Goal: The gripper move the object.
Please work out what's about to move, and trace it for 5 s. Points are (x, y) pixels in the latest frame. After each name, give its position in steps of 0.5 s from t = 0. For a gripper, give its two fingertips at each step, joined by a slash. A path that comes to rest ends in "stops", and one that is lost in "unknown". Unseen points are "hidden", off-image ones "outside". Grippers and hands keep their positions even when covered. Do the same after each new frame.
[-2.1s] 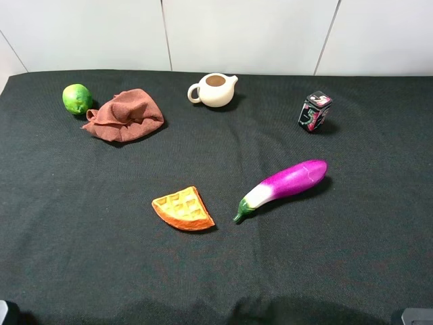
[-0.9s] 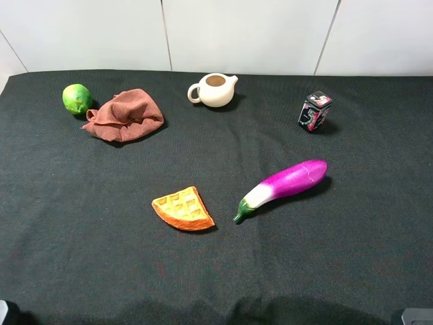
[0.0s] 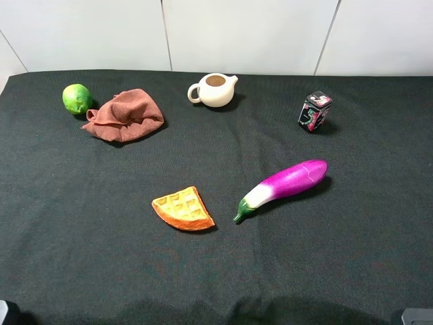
black robot gripper: outside outside outside (426, 111)/(432, 91) (401, 67)/(432, 47) (375, 39)/(422, 20) (348, 24)/(401, 7) (308, 27)/(353, 9) (264, 43)/(302, 22) (231, 56)/(265, 34) (210, 62)/(242, 40)

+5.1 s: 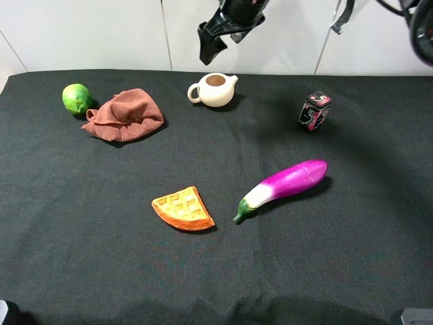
black robot gripper: (205, 63)/(236, 41) (194, 81)/(222, 59) (194, 96)/(222, 72) (194, 102)/(223, 78) (194, 107)/(223, 83) (194, 113)/(224, 88) (194, 114)/(225, 89) (199, 111)/(223, 91) (205, 108)/(220, 94) stops

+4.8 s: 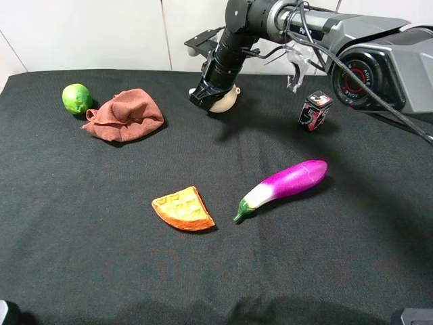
cream ceramic teapot: (217, 95) (217, 90) (222, 84) (241, 72) (277, 72) (321, 81) (372, 99) (365, 112) (331, 123) (298, 133) (263, 134)
black robot gripper: (206, 109)/(219, 97) (206, 104)/(218, 92) (209, 98)/(223, 85) (228, 87)/(242, 74) (260, 89)/(278, 75) (300, 100)/(322, 85) (346, 120)/(370, 103) (339, 133)/(362, 116) (307, 143)/(329, 126) (276, 152)/(295, 135) (243, 152)/(260, 136)

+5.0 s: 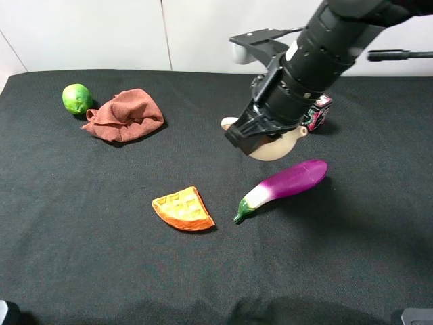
cream ceramic teapot: (267, 134) (225, 136) (189, 142) (160, 149) (149, 156) (147, 158) (145, 157) (154, 149) (156, 155) (158, 160) (158, 159)
black robot gripper: (246, 152)/(264, 136) (206, 154)/(222, 138) (170, 161)/(185, 145) (141, 169)/(157, 152) (132, 175)/(147, 159) (130, 178)/(145, 162) (131, 176)/(144, 161) (140, 169)/(153, 153) (144, 174)/(156, 158) (147, 178)/(158, 162) (147, 178)/(158, 162)

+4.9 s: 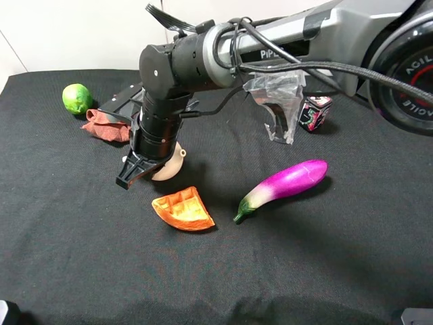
cream ceramic teapot: (158, 159) (159, 158) (164, 152) stops
black robot gripper: (147, 178)/(158, 162) (148, 177)/(159, 162) (154, 172)/(164, 156) (155, 172)/(164, 156) (155, 172)/(164, 156) (154, 173)/(165, 155) (149, 182)/(171, 147) (146, 189)/(177, 142) (147, 188)/(177, 141) (144, 180)/(176, 134) (141, 167)/(176, 120)

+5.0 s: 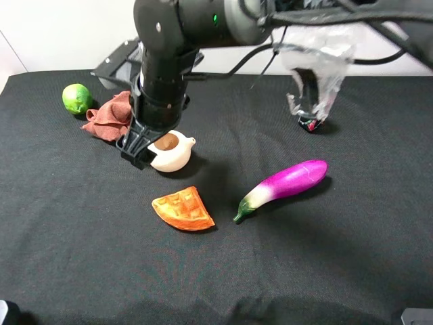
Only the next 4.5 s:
black robot gripper: (141, 167)/(176, 120) (192, 124)/(225, 86) (259, 103)/(298, 75) (336, 93)/(384, 76) (403, 116)/(432, 103) outside outside outside outside outside

